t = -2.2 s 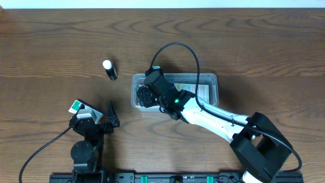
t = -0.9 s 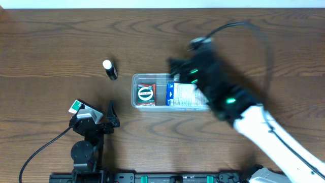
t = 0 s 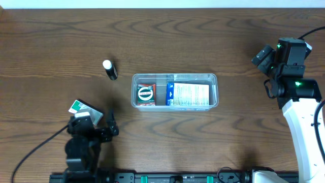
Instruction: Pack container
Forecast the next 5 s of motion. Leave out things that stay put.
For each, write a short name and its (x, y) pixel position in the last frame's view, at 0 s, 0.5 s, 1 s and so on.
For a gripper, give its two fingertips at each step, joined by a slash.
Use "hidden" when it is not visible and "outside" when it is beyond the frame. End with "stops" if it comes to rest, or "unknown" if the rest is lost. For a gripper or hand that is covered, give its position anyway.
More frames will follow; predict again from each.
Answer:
white and green medicine box: (86, 112) (86, 112) (86, 112) (86, 112) (86, 112) (86, 112) (86, 112) (85, 114) (83, 114) (83, 104) (100, 91)
robot's left gripper: (84, 113)/(110, 109) (91, 100)/(118, 97) (108, 98)/(129, 90) (83, 114)/(96, 92) (80, 125)/(92, 103) (83, 129)/(95, 108) (82, 127)/(94, 110) (85, 130)/(97, 113) (85, 127)/(97, 115) (86, 118)/(93, 111) (92, 82)/(98, 76)

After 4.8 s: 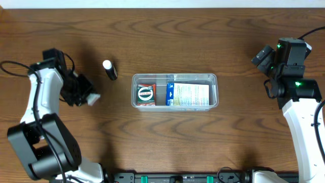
white and green medicine box: (83, 94) (124, 88) (165, 83) (192, 81) (196, 83) (195, 85) (193, 87) (193, 87) (191, 88) stops
robot's left gripper: (89, 99)/(96, 93) (120, 67)/(128, 68) (173, 78)/(177, 86) (183, 85)/(185, 95) (187, 80)/(187, 91) (187, 81)/(187, 92) (187, 82)/(186, 96) (188, 79)/(188, 94) (166, 48)/(178, 69) (97, 64)/(124, 65) (87, 58)/(113, 53)

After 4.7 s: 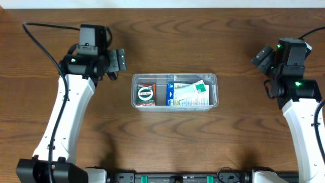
dark bottle with white cap: (110, 70) (110, 70) (110, 70) (110, 70) (110, 70) (110, 65) (132, 74) (156, 85) (161, 90) stops
robot's left gripper: (93, 59)/(120, 57) (88, 54)/(113, 49) (94, 63)/(115, 59) (99, 67)/(115, 64) (105, 66)/(110, 65) (103, 61)/(108, 60) (128, 70)/(133, 69) (152, 80)/(157, 81) (159, 85)/(164, 86) (158, 86)/(163, 86) (159, 84)/(164, 84)

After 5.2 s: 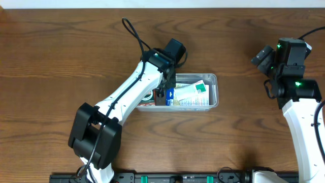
robot's left gripper: (159, 84)/(163, 84) (158, 84)/(163, 84) (157, 88)/(163, 87) (154, 88)/(166, 86) (144, 76)/(168, 76) (104, 105)/(137, 108) (73, 105)/(106, 99) (68, 100)/(95, 90) (71, 106)/(96, 97) (74, 108)/(98, 100) (74, 108)/(98, 100)

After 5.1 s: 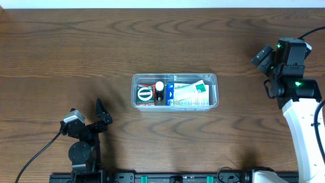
robot's right gripper: (264, 52)/(286, 70) (264, 52)/(286, 70) (264, 69)/(284, 86) (252, 92)/(274, 101) (239, 101)/(265, 103) (241, 101)/(268, 102) stops

